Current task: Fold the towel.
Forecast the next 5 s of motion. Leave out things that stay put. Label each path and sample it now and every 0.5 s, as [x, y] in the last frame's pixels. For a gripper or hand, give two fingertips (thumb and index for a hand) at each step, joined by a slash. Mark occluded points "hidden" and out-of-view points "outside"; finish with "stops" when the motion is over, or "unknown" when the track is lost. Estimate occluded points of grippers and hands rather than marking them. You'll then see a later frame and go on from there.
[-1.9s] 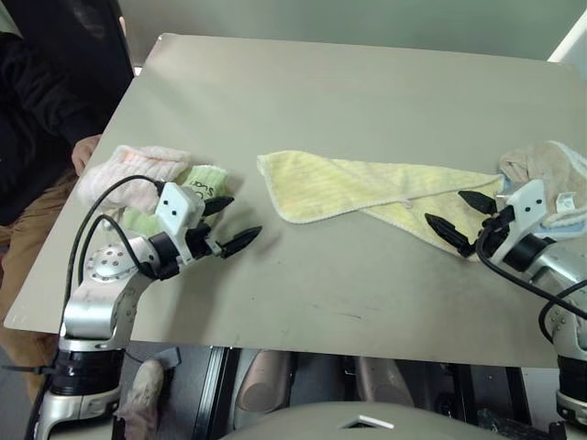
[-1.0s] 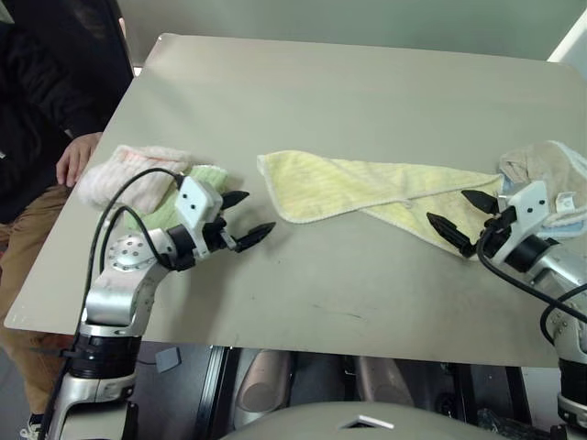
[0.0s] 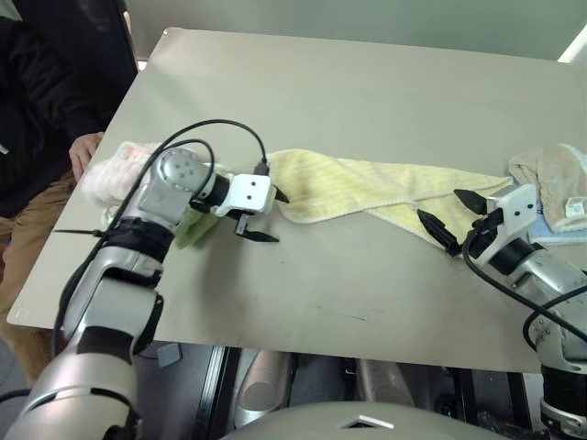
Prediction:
yellow towel: [378, 192] [378, 192] [386, 191] [390, 191] [388, 192] [387, 191] [386, 153] [402, 122] [395, 164] [377, 208] [367, 210]
left gripper: [289, 202]/[280, 240] [305, 198]/[296, 232] [298, 197]/[295, 216] [290, 197]/[291, 203] [285, 202]/[287, 208] [287, 200]/[289, 207] [265, 88]/[267, 95] [249, 51]/[251, 58] [241, 132]/[242, 138] [227, 192]/[228, 198] [230, 187]/[231, 192]
right gripper: [453, 190]/[417, 209] [455, 190]/[417, 210] [475, 179]/[435, 203] [500, 166]/[460, 196] [521, 159]/[493, 198] [504, 170]/[495, 187] [526, 124]/[521, 133] [566, 109]/[564, 114] [552, 186]/[549, 191] [523, 252]/[518, 258] [505, 219]/[502, 225]
human hand: [72, 161]/[78, 181] [72, 170]/[75, 175] [74, 167]/[79, 179] [73, 165]/[80, 182] [71, 166]/[77, 184] [71, 166]/[77, 184] [70, 170]/[76, 187] outside [78, 152]/[83, 169] [71, 163]/[79, 175] [68, 165]/[77, 176]

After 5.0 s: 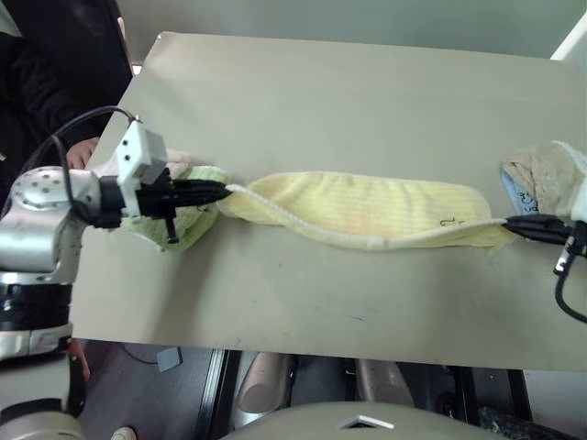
yellow towel: [367, 210] [369, 203] [371, 199] [374, 200] [375, 200] [375, 200] [375, 200] [381, 200] [392, 196] [379, 191] [349, 194]
left gripper: [230, 187]/[231, 192] [239, 162]/[242, 167] [246, 160]/[254, 178] [238, 119]/[261, 149] [259, 103]/[288, 143] [303, 138]/[323, 180] [322, 152]/[340, 196] [321, 155]/[339, 198] [320, 165]/[338, 208] [320, 174]/[338, 215] [325, 178]/[344, 219]
right gripper: [505, 219]/[502, 225] [486, 184]/[483, 189] [485, 170]/[475, 186] [533, 148]/[497, 173] [533, 169]/[494, 188] [475, 206]/[472, 231] [460, 203]/[466, 239] [481, 203]/[481, 231] [508, 194]/[506, 207] [479, 174]/[474, 181] [378, 186]/[373, 199]
human hand: [68, 165]/[77, 176] [68, 178]/[77, 183] [71, 184]/[80, 183] [72, 177]/[80, 184] [73, 176]/[80, 185] outside outside outside outside outside [20, 165]/[39, 180]

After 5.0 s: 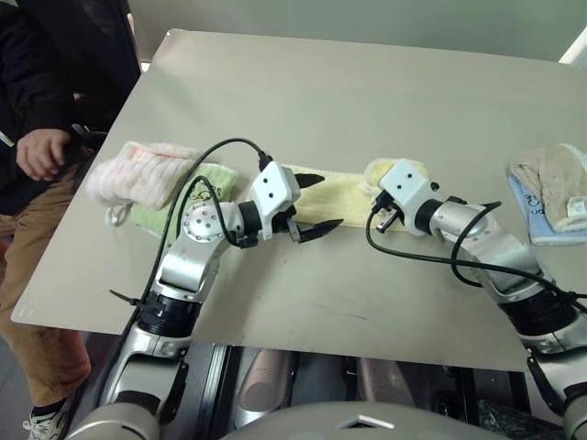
yellow towel: [349, 194] [345, 195] [344, 195] [343, 192] [342, 194] [341, 196] [343, 196] [343, 196] [366, 191] [384, 195] [393, 198]
left gripper: [325, 178]/[344, 219] [309, 182]/[331, 220] [281, 184]/[311, 202] [275, 199]/[286, 211] [272, 203]/[267, 230] [274, 195]/[264, 234] [277, 194]/[277, 209] [274, 191]/[278, 203] [325, 178]/[329, 185] [391, 192]/[394, 197] [411, 181]/[434, 198]
right gripper: [378, 186]/[373, 199] [380, 181]/[351, 210] [394, 183]/[389, 187] [388, 175]/[385, 178] [392, 177]/[388, 182] [402, 171]/[379, 191] [423, 137]/[388, 162] [428, 129]/[392, 154] [449, 121]/[411, 142] [499, 120]/[453, 133] [520, 121]/[472, 130]
human hand: [20, 165]/[39, 180] [76, 189]/[91, 174] [78, 181]/[94, 167] [82, 181]/[96, 167] [85, 180]/[97, 167] [86, 179]/[99, 166] [86, 179]/[98, 165] [84, 179]/[97, 165] [84, 179]/[96, 165] [79, 180]/[93, 166] [78, 181]/[91, 167]

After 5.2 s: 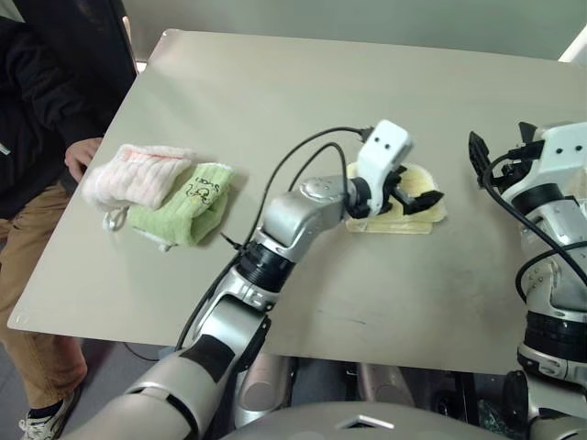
yellow towel: [394, 198] [394, 198] [394, 198] [394, 198] [393, 198] [391, 197] [423, 168] [530, 99] [564, 137] [562, 165] [559, 164]
left gripper: [407, 168]/[444, 193] [384, 165]/[392, 173] [373, 175]/[375, 179] [349, 140]/[350, 143] [310, 146]/[311, 149] [306, 152]/[307, 156] [316, 157]/[317, 161] [321, 161]/[322, 165] [329, 167]/[330, 170] [335, 172]/[336, 175] [322, 175]/[323, 178]
right gripper: [519, 122]/[471, 131] [425, 168]/[415, 172] [402, 199]/[399, 203] [423, 179]/[421, 182] [422, 180]/[422, 186] [401, 201]/[405, 209] [429, 176]/[431, 182] [548, 104]/[547, 111] [582, 140]/[584, 153] [579, 160]/[581, 184] [546, 153]/[533, 191]
human hand: [78, 181]/[91, 167] [86, 176]/[98, 162] [85, 177]/[98, 164] [87, 177]/[99, 163] [85, 177]/[98, 163] [83, 178]/[95, 164] [75, 184]/[89, 170] [73, 191]/[88, 176] [73, 194]/[85, 181] [72, 195]/[84, 182] [69, 197]/[81, 184]

